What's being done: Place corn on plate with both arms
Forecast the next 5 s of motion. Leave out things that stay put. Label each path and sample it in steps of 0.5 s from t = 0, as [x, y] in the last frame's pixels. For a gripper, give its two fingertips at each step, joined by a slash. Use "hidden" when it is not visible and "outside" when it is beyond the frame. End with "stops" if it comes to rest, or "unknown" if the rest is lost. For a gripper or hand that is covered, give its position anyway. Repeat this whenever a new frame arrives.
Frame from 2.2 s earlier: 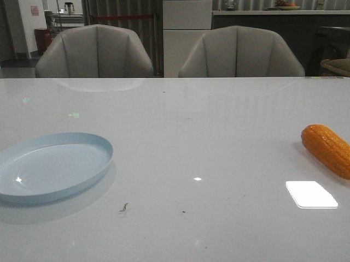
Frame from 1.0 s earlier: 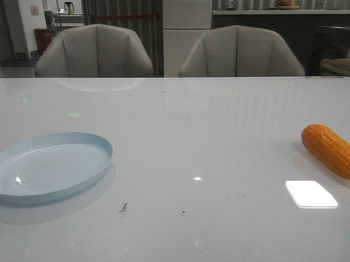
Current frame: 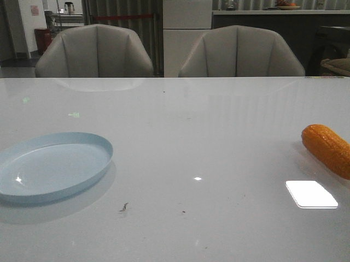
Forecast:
light blue plate: [50, 168] [50, 168] [50, 168] [50, 168] [50, 168] [53, 156] [102, 121] [161, 125] [178, 157] [180, 164] [180, 164]
robot's left gripper: outside outside outside outside/[9, 135] outside/[11, 172] [2, 160]/[10, 159] [55, 68]/[61, 65] [115, 111]/[121, 109] [131, 153]/[148, 150] [94, 53]/[111, 48] outside

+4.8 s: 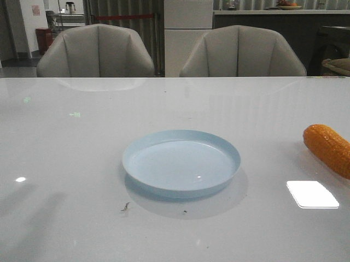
orange corn cob: [332, 152] [332, 152] [332, 152] [332, 152] [333, 152] [335, 151] [315, 139] [258, 86] [195, 112] [181, 146] [181, 153]
robot's right gripper: outside outside outside [337, 130]/outside [315, 139]/[344, 140] [317, 146]/outside [322, 165]/outside [260, 94]/[284, 92] [166, 118]/[191, 111] [162, 171]/[192, 158] [173, 68]/[205, 61]

